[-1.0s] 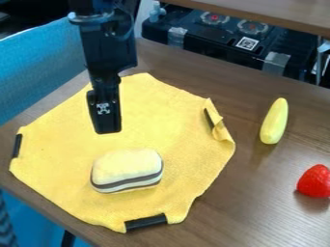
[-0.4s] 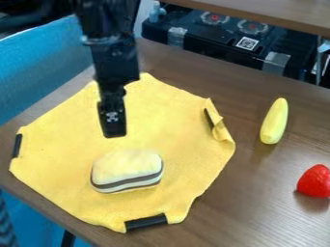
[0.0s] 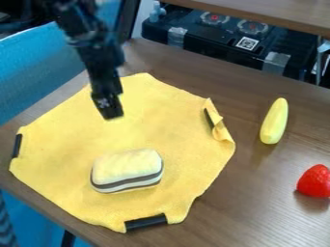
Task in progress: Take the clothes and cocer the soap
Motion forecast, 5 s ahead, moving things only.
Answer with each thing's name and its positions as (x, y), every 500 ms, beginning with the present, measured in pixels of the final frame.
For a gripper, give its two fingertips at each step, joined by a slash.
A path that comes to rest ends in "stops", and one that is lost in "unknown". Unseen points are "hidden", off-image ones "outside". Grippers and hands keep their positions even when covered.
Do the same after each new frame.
yellow cloth: (124, 148) (124, 148) (124, 148) (124, 148) (124, 148) (124, 148) (124, 147) (124, 146) (125, 151) (125, 160) (120, 171)
black robot gripper: (114, 118)/(106, 105) (117, 104)/(107, 90) (121, 90)/(109, 75) (125, 77)/(111, 60) (122, 75)/(109, 60) (119, 85)/(109, 71) (119, 84)/(114, 77) (120, 80)/(116, 76) (123, 92)/(118, 89) (104, 127)/(115, 122) (95, 156)/(111, 146)

